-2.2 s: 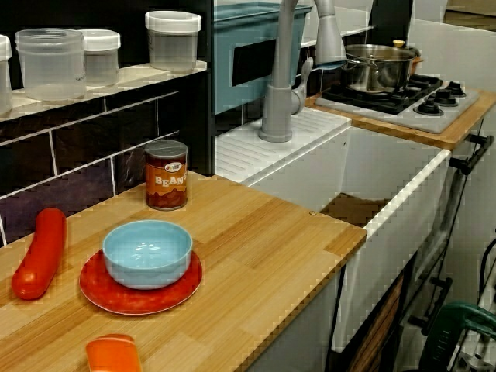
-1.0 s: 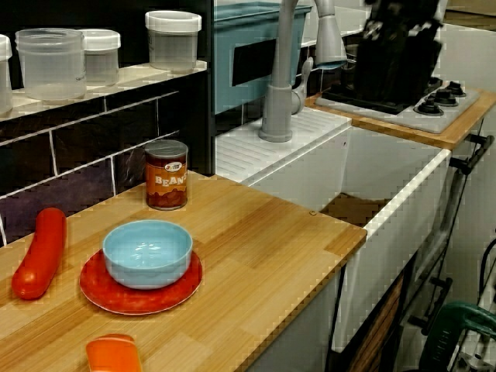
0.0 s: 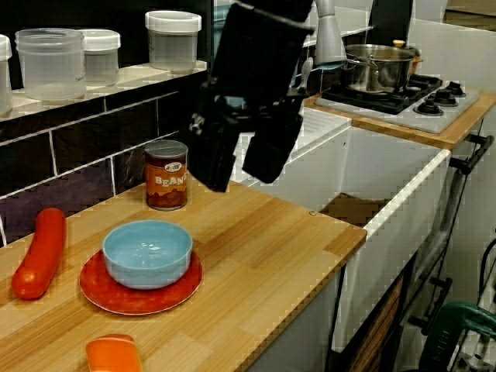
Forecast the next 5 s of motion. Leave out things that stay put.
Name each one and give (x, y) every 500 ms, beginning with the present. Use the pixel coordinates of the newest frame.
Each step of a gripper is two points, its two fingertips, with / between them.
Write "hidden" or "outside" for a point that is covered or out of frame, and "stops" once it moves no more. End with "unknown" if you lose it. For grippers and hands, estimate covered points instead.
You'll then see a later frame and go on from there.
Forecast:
light blue bowl: (147, 254) (147, 254) (147, 254) (147, 254) (147, 254) (144, 255) (138, 257) (132, 259) stops
black robot gripper: (215, 188)/(261, 180) (193, 195)/(238, 185) (170, 203)/(215, 189) (158, 218)/(203, 204) (154, 239)/(197, 226) (144, 248)/(188, 232) (132, 247)/(176, 229) (119, 247)/(165, 226) (115, 247)/(161, 225) (125, 249)/(169, 228) (135, 251)/(177, 230)

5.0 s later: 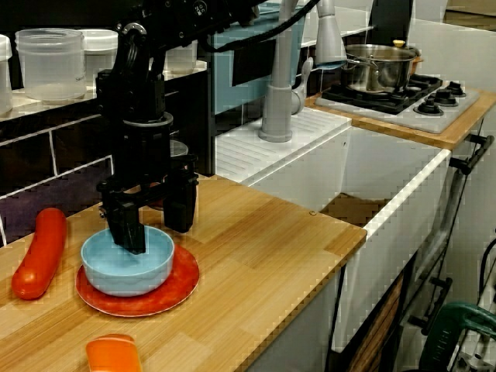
light blue bowl: (128, 260) (159, 249) (180, 242) (186, 241) (191, 241) (194, 241) (194, 241) (194, 241) (204, 233) (230, 213) (244, 210)
red plate: (138, 278) (154, 268) (167, 261) (172, 260) (178, 259) (181, 258) (181, 258) (181, 258) (190, 248) (214, 221) (229, 219)
black robot gripper: (135, 251)/(177, 230) (180, 240)/(220, 220) (211, 231)/(249, 212) (220, 224)/(258, 207) (230, 217)/(268, 201) (222, 219)/(260, 203) (201, 226)/(240, 210) (204, 228)/(240, 210) (216, 228)/(250, 210) (243, 225)/(276, 211) (254, 219)/(286, 204)

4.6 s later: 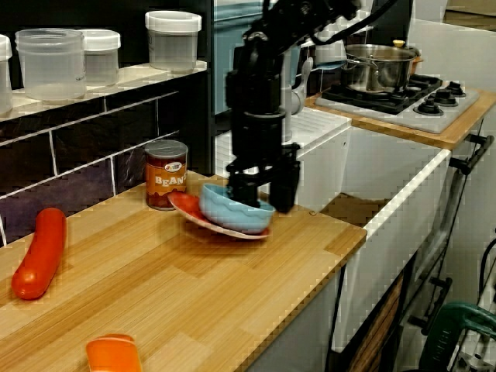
light blue bowl: (236, 209) (246, 210) (257, 211) (261, 212) stops
red plate: (219, 216) (231, 219) (243, 223) (248, 224) stops
black robot gripper: (248, 225)/(281, 211) (255, 217)/(288, 202) (263, 209)/(295, 193) (248, 195)/(281, 179) (217, 177)/(254, 160) (193, 202)/(231, 185) (177, 224)/(215, 207) (172, 242)/(210, 225) (167, 260)/(205, 243) (157, 263)/(201, 248) (146, 266)/(196, 253)

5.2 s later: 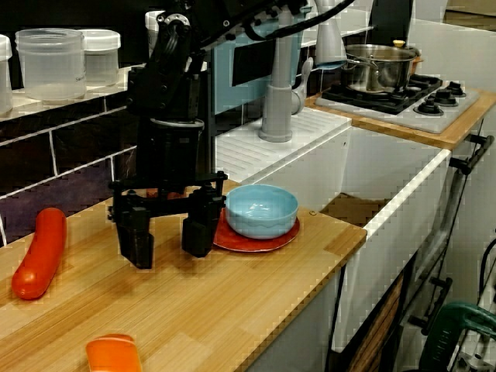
black robot gripper: (142, 267)/(195, 255) (114, 271)/(173, 260) (86, 275)/(151, 266) (74, 278)/(141, 270) (73, 281)/(138, 274) (66, 269)/(130, 265) (60, 257)/(123, 256) (52, 245)/(114, 248) (35, 234)/(97, 237) (25, 233)/(86, 237) (19, 239)/(81, 242)

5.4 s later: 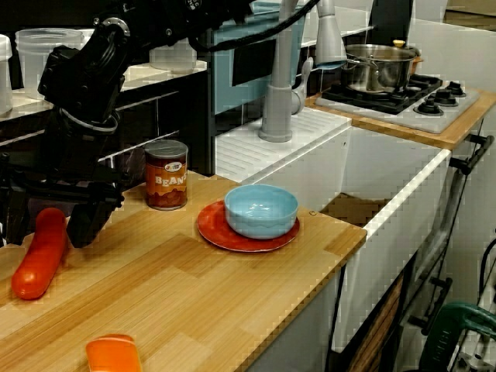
red toy sausage: (43, 254) (43, 254) (43, 254) (43, 254) (40, 255) (38, 255) (38, 258) (39, 260) (43, 264) (52, 270) (67, 272)
black robot gripper: (15, 244)/(76, 246) (13, 247)/(74, 249) (11, 251)/(72, 252) (10, 254)/(69, 255) (9, 259)/(69, 259) (11, 263)/(69, 262) (18, 262)/(67, 262) (25, 262)/(65, 261) (33, 264)/(67, 263) (42, 269)/(76, 266) (61, 272)/(94, 267)

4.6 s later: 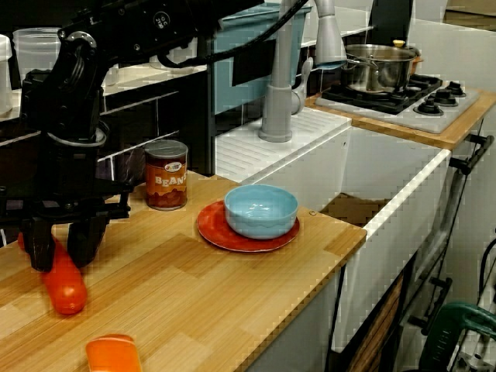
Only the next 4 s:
red toy sausage: (54, 271) (70, 273) (79, 271) (87, 269) stops
black robot gripper: (44, 270)/(78, 267) (65, 272)/(98, 267) (86, 270)/(118, 265) (107, 267)/(138, 261) (102, 265)/(139, 253) (92, 262)/(137, 245) (85, 267)/(133, 245) (83, 283)/(129, 258) (81, 299)/(124, 272)

